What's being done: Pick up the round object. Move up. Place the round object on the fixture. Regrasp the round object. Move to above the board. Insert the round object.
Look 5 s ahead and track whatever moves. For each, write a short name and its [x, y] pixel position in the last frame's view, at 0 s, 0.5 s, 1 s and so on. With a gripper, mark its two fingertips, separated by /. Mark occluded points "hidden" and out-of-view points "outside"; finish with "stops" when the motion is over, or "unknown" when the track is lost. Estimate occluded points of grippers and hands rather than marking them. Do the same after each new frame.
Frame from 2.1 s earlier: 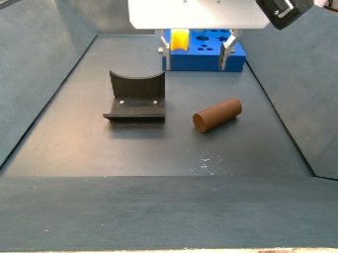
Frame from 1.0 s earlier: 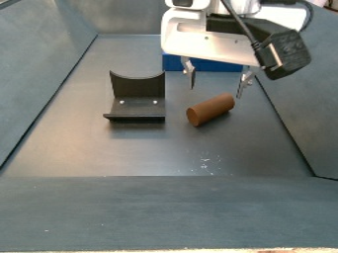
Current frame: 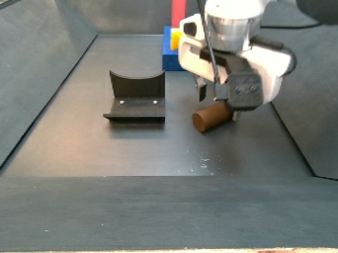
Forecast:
brown cylinder: [217, 115] [215, 114] [217, 113] [218, 104] [220, 95] [222, 82] [227, 66] [234, 36] [221, 38] [201, 46] [179, 42]
gripper: [203, 102]/[233, 118] [216, 108]/[230, 116] [217, 107]/[230, 115] [217, 108]/[231, 115] [219, 96]/[233, 103] [222, 81]/[238, 88] [226, 60]/[243, 67] [233, 34]/[252, 40] [216, 39]/[235, 44] [193, 46]/[212, 49] [171, 51]/[190, 52]

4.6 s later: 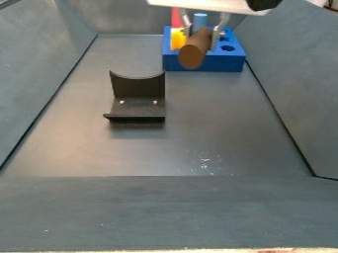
brown cylinder: [196, 48] [175, 40] [153, 33] [135, 30] [135, 29] [134, 27] [136, 53] [137, 71] [136, 81] [135, 89] [135, 89]
gripper: [188, 47]/[207, 50] [167, 51]/[186, 52] [141, 29]/[161, 31] [125, 25]/[146, 27] [125, 23]/[145, 24] [125, 22]/[145, 23] [127, 38]/[146, 39] [128, 70]/[145, 70] [127, 80]/[144, 80] [114, 73]/[153, 73] [109, 48]/[151, 48]

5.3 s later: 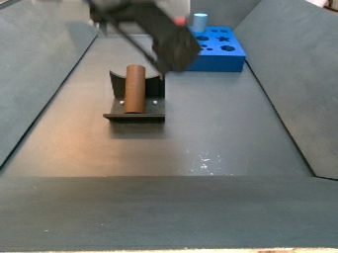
gripper: [107, 28]/[151, 27] [111, 5]/[154, 3] [111, 7]/[154, 3] [112, 9]/[155, 4] [112, 12]/[156, 5] [111, 13]/[155, 6] [111, 13]/[155, 7] [110, 11]/[156, 6] [110, 9]/[157, 6] [110, 7]/[158, 5] [110, 7]/[158, 3]

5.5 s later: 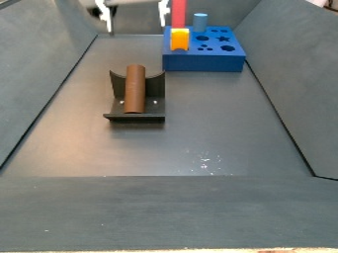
brown cylinder: [135, 89] [135, 89] [135, 89] [135, 89] [135, 80] [130, 53] [124, 25] hidden hidden hidden hidden
gripper: [116, 35]/[161, 31] [120, 64]/[161, 60] [121, 84]/[159, 80] [120, 86]/[158, 83] [127, 73]/[145, 72] [120, 46]/[140, 44] [112, 12]/[134, 12] outside outside outside outside

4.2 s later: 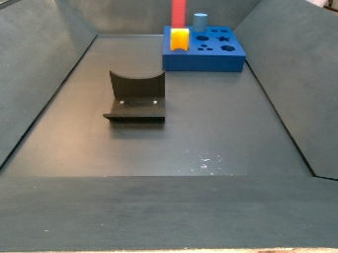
gripper: outside outside outside outside outside outside outside outside outside outside [202, 0]/[215, 0]

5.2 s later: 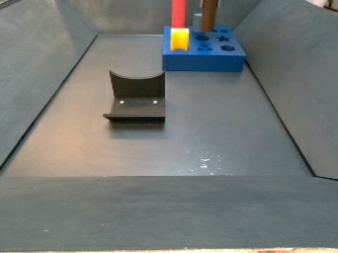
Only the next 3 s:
brown cylinder: [209, 12] [210, 12] [207, 15] [203, 20] [206, 20] [203, 27] [206, 29]
gripper: [203, 6]/[215, 6] [205, 4]/[217, 5] [200, 10]/[212, 11] [198, 14]/[210, 14] [199, 14]/[211, 15] [197, 23]/[209, 24] [200, 24]/[212, 25]

